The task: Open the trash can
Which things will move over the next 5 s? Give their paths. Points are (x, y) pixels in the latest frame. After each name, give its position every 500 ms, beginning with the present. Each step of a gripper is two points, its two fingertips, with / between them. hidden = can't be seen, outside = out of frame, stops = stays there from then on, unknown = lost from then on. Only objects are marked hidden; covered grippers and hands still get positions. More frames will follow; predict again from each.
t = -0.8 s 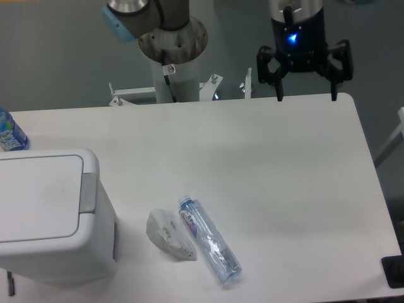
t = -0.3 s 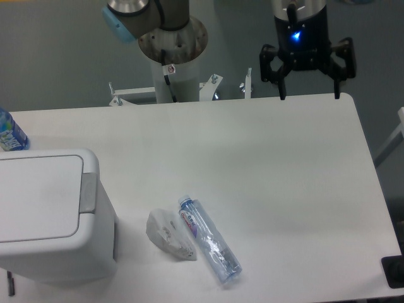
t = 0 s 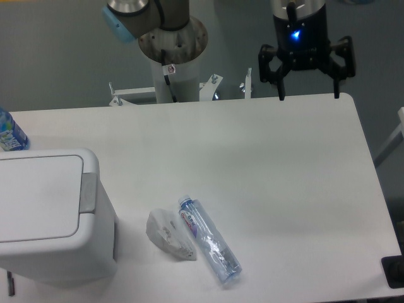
black two-finger gripper: (282, 100)/(336, 98) (260, 131)/(316, 121) (209, 170)/(266, 155) (171, 181)/(227, 170) (134, 192)/(189, 185) (96, 203)/(150, 199) (94, 203)/(149, 199) (93, 203)/(147, 199) (92, 203)/(146, 199) (138, 190)/(195, 182) (183, 177)/(244, 165)

